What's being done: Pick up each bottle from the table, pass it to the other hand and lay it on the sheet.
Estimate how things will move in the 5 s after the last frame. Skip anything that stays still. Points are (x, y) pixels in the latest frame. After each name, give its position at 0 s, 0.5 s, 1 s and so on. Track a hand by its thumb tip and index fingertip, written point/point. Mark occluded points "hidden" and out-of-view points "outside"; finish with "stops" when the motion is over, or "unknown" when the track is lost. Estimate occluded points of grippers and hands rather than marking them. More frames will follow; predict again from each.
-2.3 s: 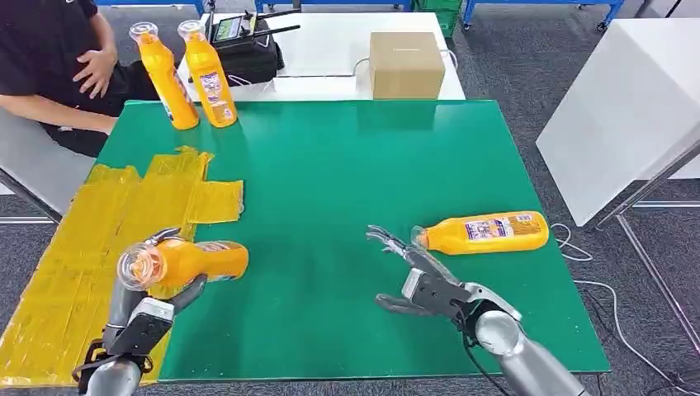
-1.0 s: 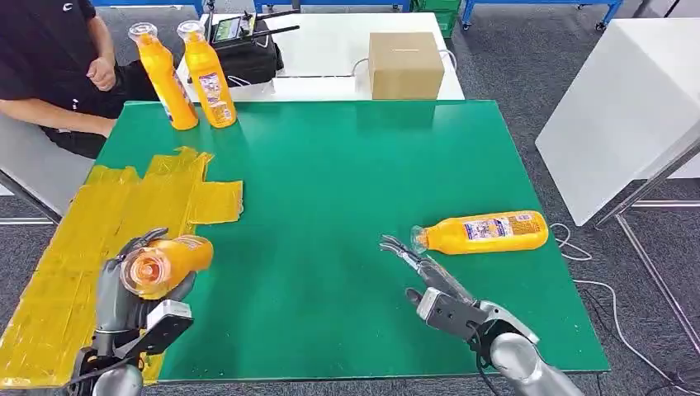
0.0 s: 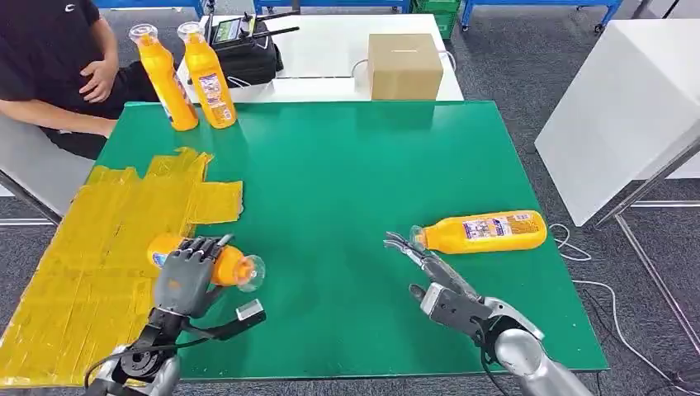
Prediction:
orange juice bottle: (203, 261) (222, 270) (220, 267) (216, 280) (213, 294) (200, 275) (184, 249) (161, 207) (126, 142) (127, 109) (130, 82)
left robot hand: (222, 287)/(231, 236) (232, 294)/(225, 238) (241, 288)/(224, 235) (203, 251)/(174, 204) (165, 214)/(124, 173) (132, 229)/(113, 179) (100, 257)/(113, 195) (82, 267)/(115, 199) (85, 251)/(120, 184) (85, 244)/(122, 180) (86, 238)/(124, 176)
right robot hand: (411, 288)/(387, 233) (406, 287)/(382, 234) (405, 287)/(382, 234) (403, 289)/(380, 237) (401, 292)/(379, 239) (450, 290)/(444, 231) (512, 288)/(526, 221) (545, 276)/(568, 212) (536, 249)/(551, 205) (521, 248)/(532, 199) (509, 248)/(516, 195)
human hand on the left: outside outside (72, 68)/(102, 70) (99, 114)/(118, 122) (126, 159)/(134, 173) (135, 178)/(132, 197) (139, 191)/(125, 213) (135, 177)/(122, 201) (118, 125)/(122, 150) (124, 112)/(135, 130) (127, 98)/(141, 110)
human hand on the right: (81, 73)/(80, 92) (81, 76)/(79, 96) (90, 88)/(89, 108) (95, 101)/(99, 115) (101, 115)/(109, 122) (102, 118)/(112, 124) (103, 119)/(112, 124) (107, 116)/(115, 122) (115, 107)/(122, 114) outside outside

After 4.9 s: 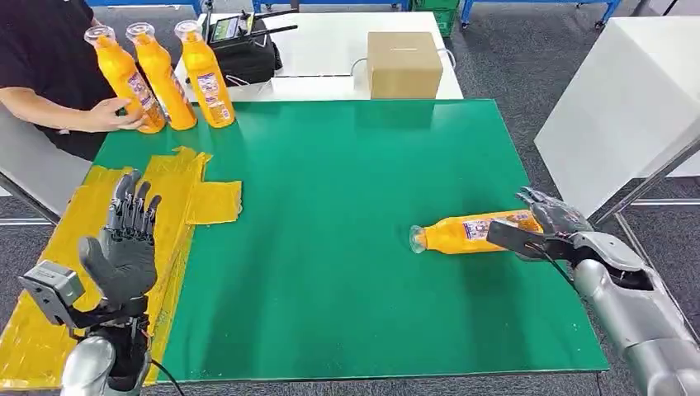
orange juice bottle: (128, 82) (140, 80) stops
orange juice bottle: (482, 233) (482, 233) (481, 237) (460, 219) (436, 195) (384, 192) (298, 227) (234, 254) (201, 257) (195, 256) (192, 255)
left robot hand: (85, 238)/(124, 176) (86, 238)/(124, 175) (91, 225)/(130, 163) (102, 239)/(140, 178) (114, 260)/(152, 200) (138, 277)/(163, 214) (177, 279)/(173, 209) (195, 271)/(178, 199) (193, 269)/(179, 195) (198, 270)/(184, 197) (202, 270)/(188, 209)
right robot hand: (510, 247)/(517, 194) (504, 250)/(508, 198) (503, 261)/(495, 217) (478, 252)/(477, 207) (447, 237)/(458, 191) (398, 239)/(409, 189) (329, 271)/(329, 215) (278, 294)/(275, 234) (254, 298)/(245, 235) (249, 298)/(239, 234) (246, 298)/(236, 235)
human hand on the left: (129, 102)/(145, 114) (118, 84)/(121, 96) outside outside outside outside outside outside outside outside outside

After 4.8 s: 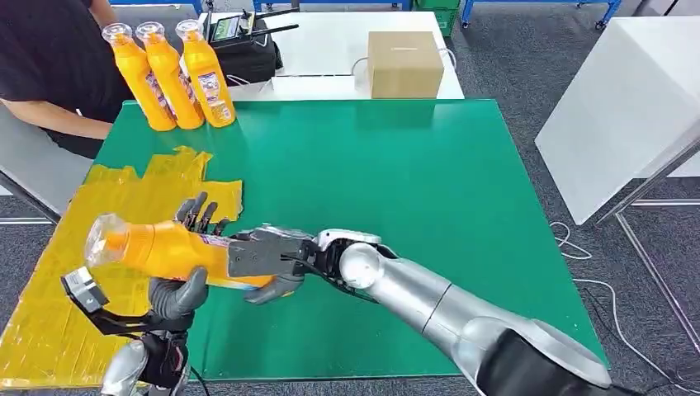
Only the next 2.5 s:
orange juice bottle: (192, 255) (192, 255) (190, 263) (171, 243) (164, 241) (160, 242)
left robot hand: (201, 270)/(188, 200) (202, 269)/(188, 223) (209, 279)/(186, 230) (182, 268)/(164, 213) (179, 264)/(172, 215) (182, 263)/(184, 220)
right robot hand: (246, 298)/(236, 234) (246, 300)/(236, 235) (276, 263)/(264, 179) (368, 211)/(347, 141) (388, 196)/(358, 130) (389, 191)/(352, 127)

